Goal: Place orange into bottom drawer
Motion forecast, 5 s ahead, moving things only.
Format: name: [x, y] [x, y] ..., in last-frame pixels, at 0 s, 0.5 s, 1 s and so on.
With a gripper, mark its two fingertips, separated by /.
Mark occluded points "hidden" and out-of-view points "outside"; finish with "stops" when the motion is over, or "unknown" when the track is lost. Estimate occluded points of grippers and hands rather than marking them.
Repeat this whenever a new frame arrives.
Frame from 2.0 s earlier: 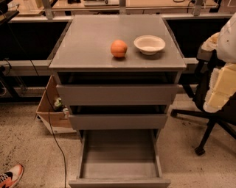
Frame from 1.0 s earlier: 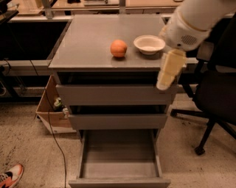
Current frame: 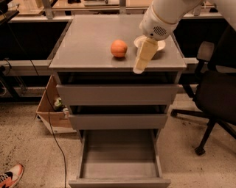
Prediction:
orange: [119, 48] [119, 48] [119, 48] [119, 48] [119, 48] [119, 49] [118, 49] [118, 49] [118, 50] [133, 63] [148, 75]
robot gripper: [138, 71]/[141, 26] [127, 63]/[137, 26] [117, 59]/[131, 28] [112, 59]/[125, 31] [110, 59]/[122, 33] [111, 58]/[120, 38] [112, 55]/[117, 42] [113, 56]/[117, 42] [114, 58]/[118, 42] [130, 71]/[131, 53] [146, 84]/[145, 65]

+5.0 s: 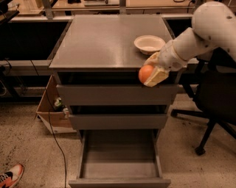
orange: [148, 75] [148, 77] [148, 79] [146, 109] [145, 127] [138, 139] [132, 151] [130, 151] [124, 151] [121, 153] [118, 154]
robot gripper: [146, 84]/[145, 65] [146, 86]/[145, 66] [146, 88]/[146, 68] [145, 117]/[144, 98] [143, 135]/[142, 117] [136, 147]/[137, 130] [129, 159]/[132, 142] [127, 159]/[130, 143] [121, 159]/[125, 143] [118, 160]/[122, 145] [115, 161]/[119, 146]

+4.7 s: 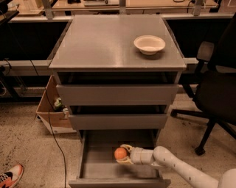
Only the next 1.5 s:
orange: [121, 154] [117, 154] [115, 156] [114, 158]
robot gripper: [117, 161]/[121, 146] [114, 161]/[118, 147] [112, 163]/[116, 148] [111, 165]/[114, 151]

